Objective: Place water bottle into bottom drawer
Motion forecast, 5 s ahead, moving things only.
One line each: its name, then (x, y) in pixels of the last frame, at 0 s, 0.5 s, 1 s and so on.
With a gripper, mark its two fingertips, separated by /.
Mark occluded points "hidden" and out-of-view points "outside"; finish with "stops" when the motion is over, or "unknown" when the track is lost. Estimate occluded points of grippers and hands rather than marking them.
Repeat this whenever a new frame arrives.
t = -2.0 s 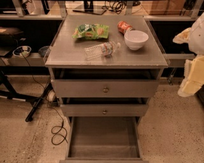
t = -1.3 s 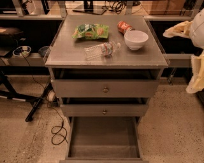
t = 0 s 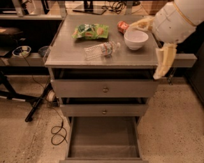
white gripper with yellow fingers: (129, 28)/(155, 77) (125, 23)/(147, 70) (119, 22)/(139, 65) (113, 22)/(133, 62) (111, 22)/(130, 61) (107, 21)/(125, 60) (104, 21)/(120, 59) (102, 23)/(116, 59) (98, 25)/(112, 58) (94, 26)/(109, 57) (91, 30)/(106, 58)

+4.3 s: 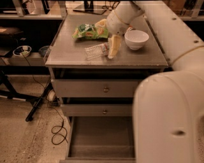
clear plastic water bottle: (102, 50) (102, 50) (102, 50) (102, 50) (102, 50) (102, 50) (101, 49) (101, 49) (101, 47) (101, 46) (103, 48)
white gripper with yellow fingers: (96, 25)/(110, 57) (91, 28)/(107, 57) (90, 32)/(105, 60) (91, 36)/(105, 61) (92, 41)/(102, 60) (92, 45)/(98, 58) (93, 45)/(97, 57) (93, 45)/(97, 57) (92, 43)/(98, 55) (92, 42)/(99, 54) (94, 44)/(103, 56)

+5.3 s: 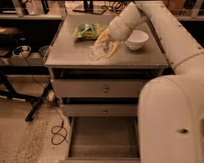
clear plastic water bottle: (104, 49) (106, 56) (106, 63) (104, 65) (103, 72) (102, 80) (102, 87) (103, 94) (104, 99) (103, 102) (104, 108)
white gripper with yellow fingers: (95, 45)/(105, 57) (97, 51)/(108, 65) (96, 58)/(106, 72) (95, 60)/(104, 75) (95, 66)/(103, 81) (95, 73)/(103, 89) (96, 79)/(102, 95) (97, 87)/(102, 102) (98, 92)/(102, 107) (97, 95)/(101, 110) (99, 101)/(102, 116)

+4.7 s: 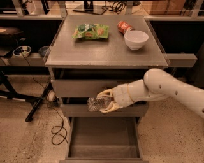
clear plastic water bottle: (103, 103) (105, 111) (108, 117) (109, 123) (110, 127) (111, 130) (111, 130) (110, 131) (111, 135) (111, 139) (112, 142)
white gripper with yellow fingers: (97, 96)/(101, 111) (100, 103)/(102, 118) (103, 110)/(104, 125) (105, 116)/(106, 130) (106, 120)/(107, 134) (107, 123)/(107, 136) (106, 124)/(107, 136) (106, 126)/(107, 138) (107, 129)/(107, 141) (108, 133)/(107, 145) (109, 136)/(107, 148)

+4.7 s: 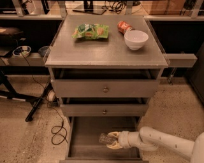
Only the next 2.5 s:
clear plastic water bottle: (111, 140) (112, 143) (112, 145) (112, 144) (112, 141) (112, 141)
white gripper with yellow fingers: (108, 134)/(107, 146) (109, 137)/(108, 148) (109, 139)/(107, 150) (109, 138)/(107, 148) (109, 136)/(108, 146) (109, 136)/(108, 146)

